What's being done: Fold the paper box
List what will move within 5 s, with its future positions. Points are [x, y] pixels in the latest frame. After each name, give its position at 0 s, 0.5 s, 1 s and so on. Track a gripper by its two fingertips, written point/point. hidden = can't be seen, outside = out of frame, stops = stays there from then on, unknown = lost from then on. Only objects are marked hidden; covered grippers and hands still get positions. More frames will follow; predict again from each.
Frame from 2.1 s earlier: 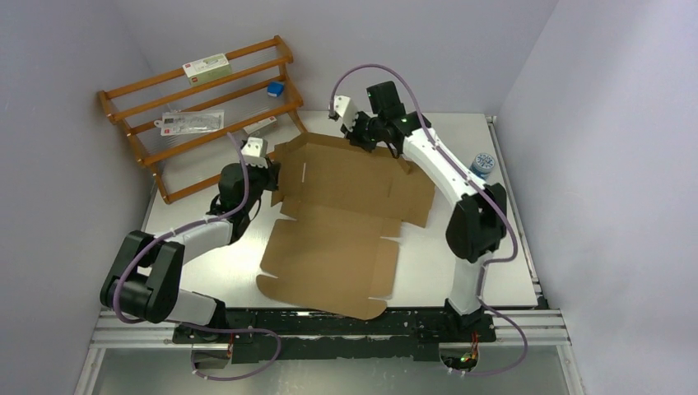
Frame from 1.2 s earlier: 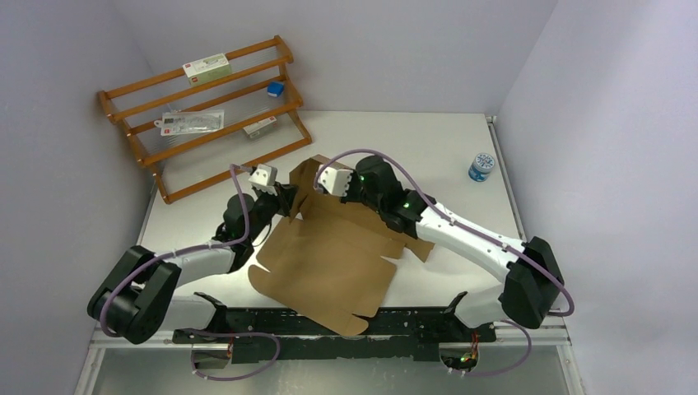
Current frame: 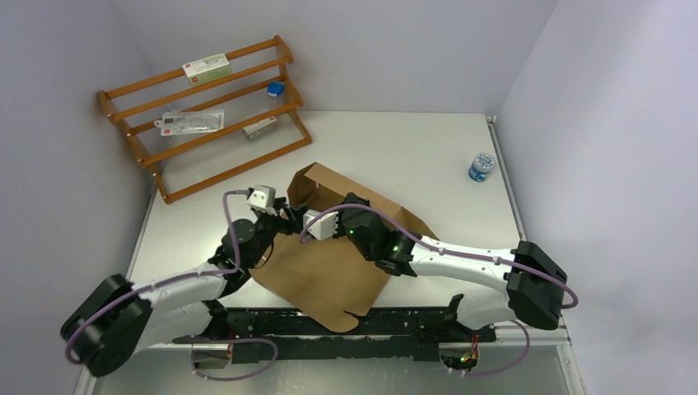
robot's left gripper: [287, 197]/[308, 203] [246, 178]/[268, 179] [274, 182]/[290, 187] [293, 190]/[305, 198] [305, 189]/[316, 198] [309, 184]/[318, 191] [309, 183]/[318, 188] [310, 186]/[317, 189] [306, 188]/[315, 189] [304, 183]/[313, 184] [297, 185]/[305, 185]
robot's right gripper: [348, 194]/[348, 194] [348, 195]/[348, 195] [347, 195]/[347, 195] [347, 197]/[347, 197] [347, 198]/[347, 198] [345, 199]/[345, 199] [344, 199]/[344, 199] [341, 200]/[341, 200] [339, 201]/[339, 201] [337, 201]/[337, 201] [332, 201]/[332, 201]

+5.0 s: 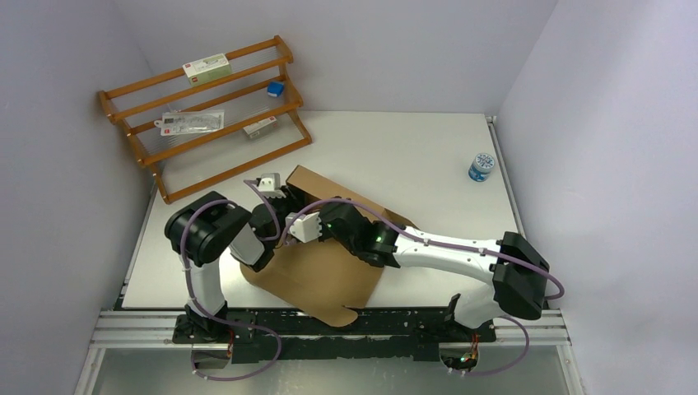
brown cardboard box: [323, 245] [321, 247] [322, 248] [321, 247] [319, 245] [317, 244] [315, 240] [312, 237] [310, 232] stops
robot's left gripper: [297, 185]/[304, 185] [289, 186]/[296, 185] [283, 190]/[298, 189] [268, 187]/[287, 185] [267, 195]/[287, 195] [300, 227]/[318, 233] [312, 233]/[331, 239] [319, 236]/[337, 242] [323, 231]/[342, 237] [335, 229]/[356, 243] [346, 225]/[369, 240]
robot's right gripper: [331, 201]/[331, 201] [327, 202]/[327, 202] [328, 202]/[328, 202] [328, 209]/[328, 197] [333, 215]/[344, 188] [372, 209]/[400, 189] [388, 215]/[419, 200] [369, 210]/[396, 195] [363, 195]/[389, 182] [369, 196]/[395, 185] [368, 199]/[391, 188]

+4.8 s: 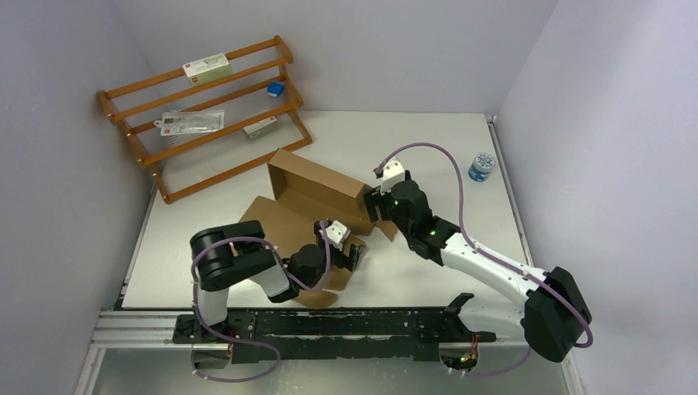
brown cardboard box: [308, 228] [308, 228] [304, 224] [303, 224] [302, 224] [300, 223] [298, 204] [298, 197] [296, 198] stops
robot's left gripper: [343, 229]/[365, 245] [350, 220]/[373, 235] [346, 219]/[367, 230] [338, 213]/[357, 218] [336, 216]/[359, 226] [346, 217]/[369, 231] [335, 211]/[358, 219] [321, 202]/[345, 207] [323, 203]/[345, 208] [322, 208]/[343, 211] [321, 208]/[340, 211]
robot's right gripper: [369, 199]/[393, 188] [366, 200]/[389, 189] [366, 200]/[388, 189] [370, 201]/[385, 194] [374, 199]/[378, 197] [374, 198]/[375, 198] [374, 198]/[374, 198] [374, 200]/[374, 200] [369, 197]/[369, 197] stops

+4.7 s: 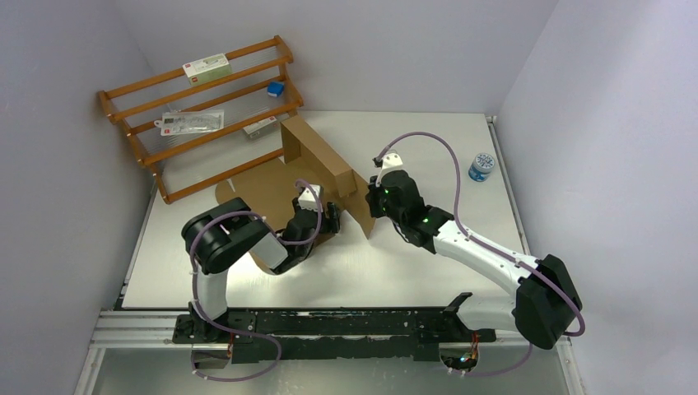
brown cardboard box: [291, 199] [290, 199] [291, 205] [292, 207] [292, 214] [292, 224] [289, 226] [284, 226] [274, 226] [269, 227] [277, 230]
robot's left gripper: [318, 207]/[340, 210] [326, 209]/[343, 211] [339, 216]/[354, 218] [341, 219]/[352, 220] [343, 221]/[351, 222] [345, 224]/[352, 224] [341, 226]/[348, 226] [332, 224]/[340, 225] [317, 227]/[331, 227] [312, 240]/[315, 241] [329, 235]/[330, 235]
robot's right gripper: [368, 196]/[368, 196] [363, 197]/[363, 197] [359, 200]/[361, 200] [358, 200]/[361, 200] [362, 199]/[365, 201] [344, 202]/[354, 203] [335, 206]/[347, 205] [328, 200]/[342, 196] [322, 207]/[335, 202] stops

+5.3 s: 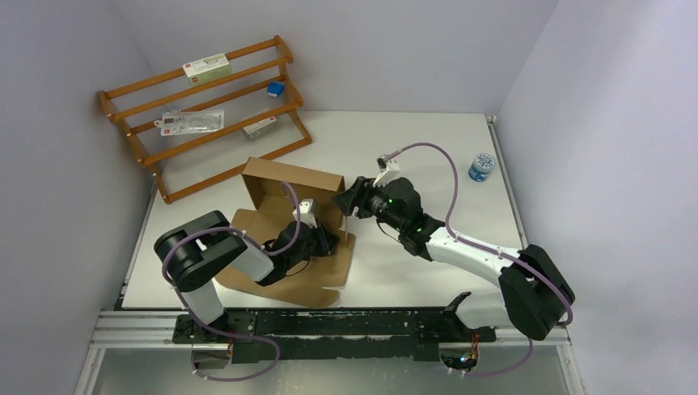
robot's left gripper: [337, 238]/[339, 238] [339, 235]/[342, 236] [328, 239]/[336, 240] [315, 240]/[327, 241] [306, 237]/[317, 237] [304, 237]/[314, 238] [307, 236]/[317, 236] [309, 235]/[318, 236] [316, 232]/[324, 232] [320, 233]/[329, 233] [314, 237]/[328, 239]
robot's right gripper: [332, 197]/[346, 196] [327, 200]/[341, 200] [325, 202]/[338, 201] [320, 206]/[337, 201] [348, 187]/[371, 179] [364, 200]/[382, 192] [360, 208]/[373, 197] [363, 204]/[366, 202] [354, 208]/[354, 208] [342, 213]/[344, 213] [330, 219]/[336, 216]

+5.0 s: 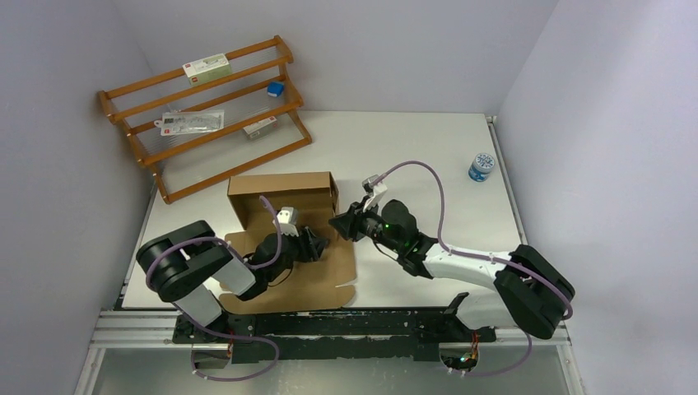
robot's left gripper: [314, 237]/[328, 239] [320, 229]/[337, 237] [324, 226]/[335, 231] [321, 224]/[323, 225] [314, 222]/[322, 224] [309, 228]/[320, 230] [314, 227]/[325, 229] [317, 226]/[326, 228] [312, 229]/[326, 233] [311, 228]/[329, 232] [313, 226]/[322, 228]
robot's right gripper: [330, 219]/[336, 216] [326, 220]/[332, 217] [324, 219]/[330, 215] [322, 216]/[333, 207] [347, 192]/[365, 180] [346, 186]/[350, 183] [342, 193]/[342, 193] [333, 202]/[333, 202] [323, 206]/[323, 206] stops

